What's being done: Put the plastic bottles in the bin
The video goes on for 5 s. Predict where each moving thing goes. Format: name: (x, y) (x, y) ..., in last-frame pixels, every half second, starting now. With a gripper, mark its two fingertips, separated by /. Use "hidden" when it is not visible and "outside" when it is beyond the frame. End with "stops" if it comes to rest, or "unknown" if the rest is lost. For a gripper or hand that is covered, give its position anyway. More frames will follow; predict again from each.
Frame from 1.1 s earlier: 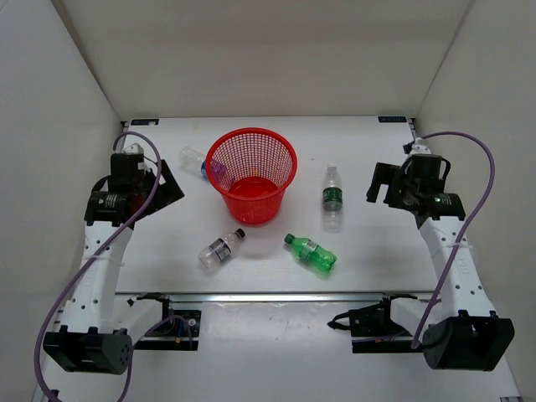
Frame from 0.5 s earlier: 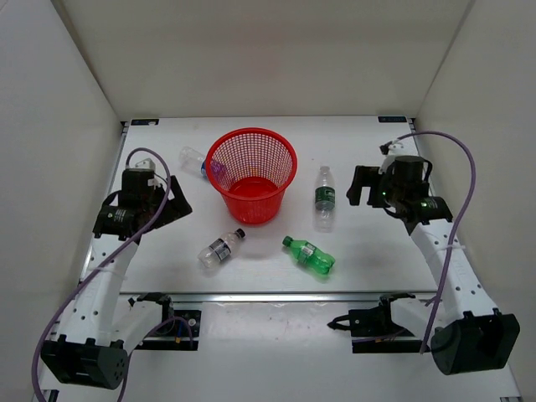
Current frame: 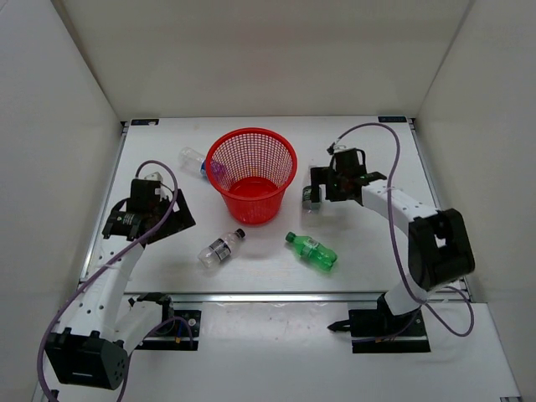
clear bottle with green label: (312, 194) (315, 178) (297, 177) (273, 189) (262, 195) (262, 195) (262, 195) (263, 194) (271, 186) (264, 176) (263, 174)
clear bottle with black label: (221, 249) (221, 249) (221, 249) (221, 249) (219, 245) (213, 235) (194, 146) (252, 160) (246, 190) stops
green plastic bottle: (312, 253) (312, 253) (312, 253) (312, 253) (312, 253) (312, 253) (312, 253) (311, 253) (310, 251) (333, 189) (279, 145)
robot's left gripper: (166, 233)/(193, 221) (164, 233)/(192, 221) (172, 232)/(199, 223) (187, 235)/(213, 230) (202, 252)/(228, 250) (205, 254)/(223, 253) (187, 156)/(209, 154) (238, 157)/(266, 158) (172, 153)/(202, 144) (162, 208)/(189, 194) (168, 209)/(193, 194)
robot's right gripper: (314, 197)/(340, 196) (315, 189)/(326, 189) (277, 118)/(291, 112) (249, 147)/(271, 132) (303, 150)/(324, 140) (334, 155)/(356, 152) (321, 222)/(343, 212) (309, 251)/(329, 237) (305, 263)/(322, 250) (320, 222)/(334, 216) (276, 135)/(287, 123)

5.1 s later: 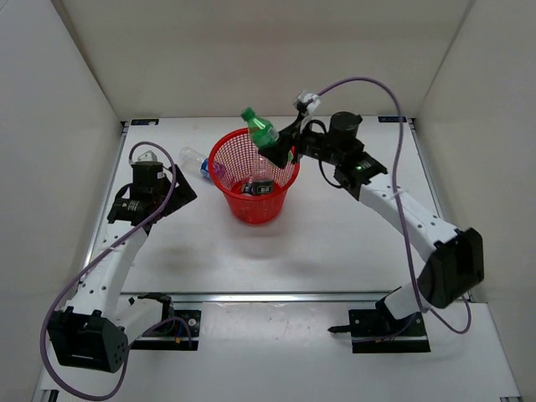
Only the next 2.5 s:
green plastic bottle: (267, 137) (244, 186) (236, 180) stops
clear bottle with blue label: (204, 165) (204, 165) (204, 165) (202, 164) (200, 151) (239, 110)
robot's left gripper: (168, 208)/(193, 193) (175, 196)/(196, 177) (192, 166)/(207, 145) (193, 177)/(207, 158) (179, 152)/(190, 137) (213, 99)/(234, 87)
robot's right gripper: (263, 148)/(273, 138) (275, 145)/(293, 126) (332, 143)/(358, 133) (369, 142)/(398, 141) (372, 146)/(401, 145) (369, 162)/(399, 160)

